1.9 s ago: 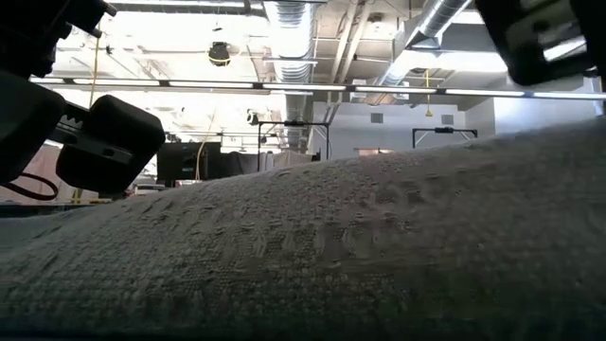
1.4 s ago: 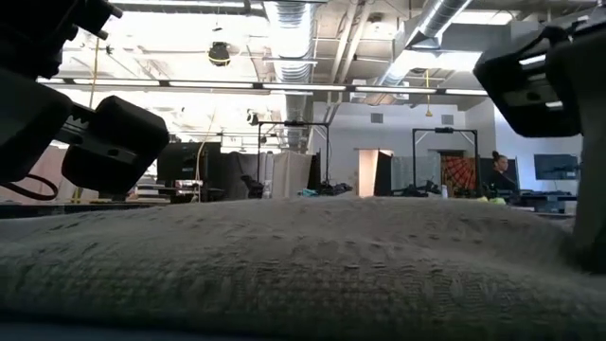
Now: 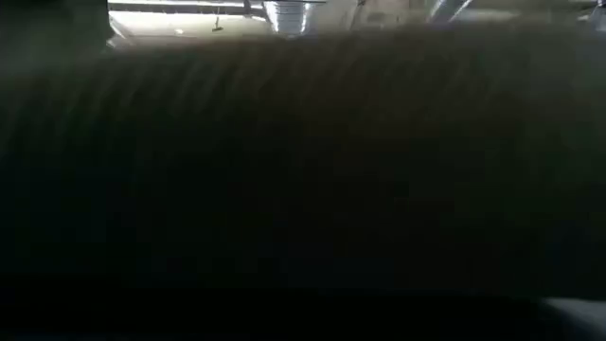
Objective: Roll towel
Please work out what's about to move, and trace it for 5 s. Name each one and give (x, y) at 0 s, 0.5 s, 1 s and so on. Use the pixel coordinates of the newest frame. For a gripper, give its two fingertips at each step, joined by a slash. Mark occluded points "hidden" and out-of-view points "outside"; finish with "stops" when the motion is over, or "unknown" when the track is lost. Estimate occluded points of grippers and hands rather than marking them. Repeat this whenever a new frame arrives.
beige woven towel: (308, 170) (294, 222) (283, 226) (284, 222) (285, 223) (296, 231) (314, 242) (316, 244) (319, 243) (320, 245) (309, 257)
left gripper: outside outside outside outside (15, 95)/(61, 109) (57, 138)/(113, 155) (85, 215)/(129, 214) (97, 222)/(135, 221) (102, 225)/(140, 222) (92, 224)/(131, 222) (63, 230)/(113, 225)
right gripper: outside (573, 223)/(559, 223) (534, 245)/(526, 240) (526, 252)/(519, 245) (524, 255)/(518, 247) (518, 253)/(513, 246) (508, 247)/(503, 241) (533, 224)/(528, 219) (592, 138)/(558, 132) (597, 141)/(508, 141) (603, 230)/(537, 211)

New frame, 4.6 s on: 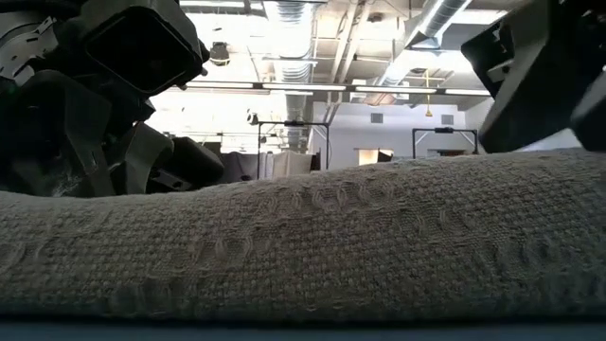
beige woven towel: (320, 245) (307, 260) (307, 251) (299, 249) (301, 248) (290, 237) (285, 237) (290, 245) (286, 245) (275, 243) (265, 241)
left gripper: (90, 224)/(129, 222) (57, 232)/(109, 225) (9, 153)/(18, 164) (0, 175)/(0, 189) (0, 211)/(0, 223) outside outside outside outside outside outside
right gripper: (595, 147)/(494, 148) (604, 251)/(547, 227) (588, 264)/(513, 223) (542, 263)/(484, 223) (528, 264)/(493, 225) (524, 253)/(509, 226) (516, 249)/(509, 229) (508, 254)/(502, 232) (494, 253)/(491, 231) (468, 249)/(474, 229) (443, 246)/(456, 227)

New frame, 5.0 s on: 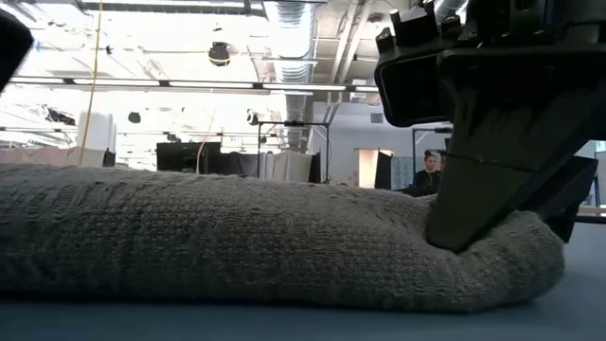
beige woven towel: (265, 241) (262, 241) (258, 243) (252, 240) (273, 240) (291, 240) (297, 236) (299, 236) (299, 237) (299, 237) (297, 242)
right gripper: (443, 246)/(456, 227) (438, 246)/(452, 227) (430, 246)/(445, 227) (429, 246)/(445, 227) (504, 237)/(500, 222) (563, 229)/(544, 218) outside (485, 49)/(459, 43) (489, 102)/(434, 114) (597, 112)/(450, 156) (604, 256)/(483, 218)

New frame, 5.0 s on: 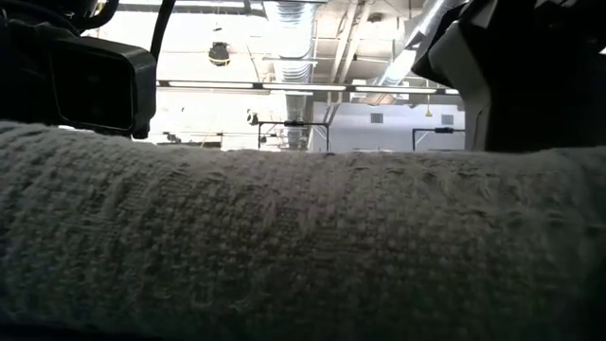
beige woven towel: (297, 242) (301, 237) (299, 242) (297, 246) (299, 248) (300, 251) (301, 253) (303, 255) (307, 239) (310, 222) (304, 236)
right gripper: (604, 256)/(483, 218) (597, 303)/(502, 227) (597, 305)/(509, 234) (597, 308)/(516, 242) (597, 308)/(516, 242) (597, 308)/(516, 242) (597, 308)/(516, 242) (598, 308)/(522, 242) (601, 249)/(534, 202) (591, 191)/(525, 158) (565, 267)/(488, 199)

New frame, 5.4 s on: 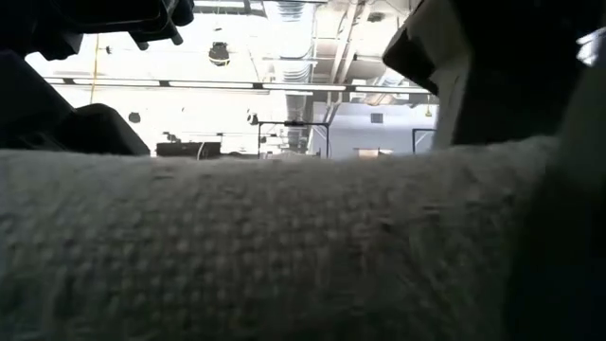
beige woven towel: (299, 248) (294, 241) (297, 250) (296, 253) (299, 257) (310, 265) (317, 267) (318, 265) (301, 277) (302, 259) (304, 239)
left gripper: outside outside outside outside (142, 193)/(175, 191) (148, 223)/(184, 217) (183, 247)/(213, 238) (237, 254)/(252, 242) (216, 241)/(237, 233) outside outside
right gripper: (544, 327)/(459, 232) (563, 315)/(504, 239) (493, 294)/(478, 247) (478, 292)/(471, 248) (477, 292)/(470, 248) (471, 285)/(465, 244) outside outside (540, 327)/(459, 237) (578, 282)/(521, 219) (567, 225)/(534, 191)

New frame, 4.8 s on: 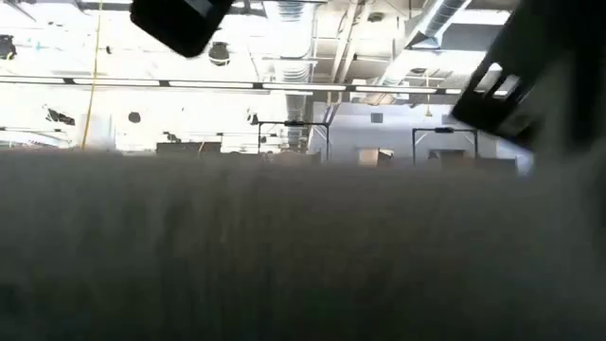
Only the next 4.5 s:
beige woven towel: (303, 248) (305, 225) (311, 256) (312, 252) (312, 246) (310, 240) (309, 242) (331, 222) (341, 218) (327, 225)
left gripper: outside outside (0, 213)/(110, 201) (0, 203)/(110, 187) (2, 193)/(99, 183) (6, 184)/(81, 184) (38, 176)/(90, 188) (14, 189)/(66, 194) (38, 194)/(85, 197) (102, 157)/(143, 168)
right gripper: (601, 256)/(559, 208) (516, 178)/(497, 166) (597, 246)/(580, 213) outside outside outside outside outside outside outside

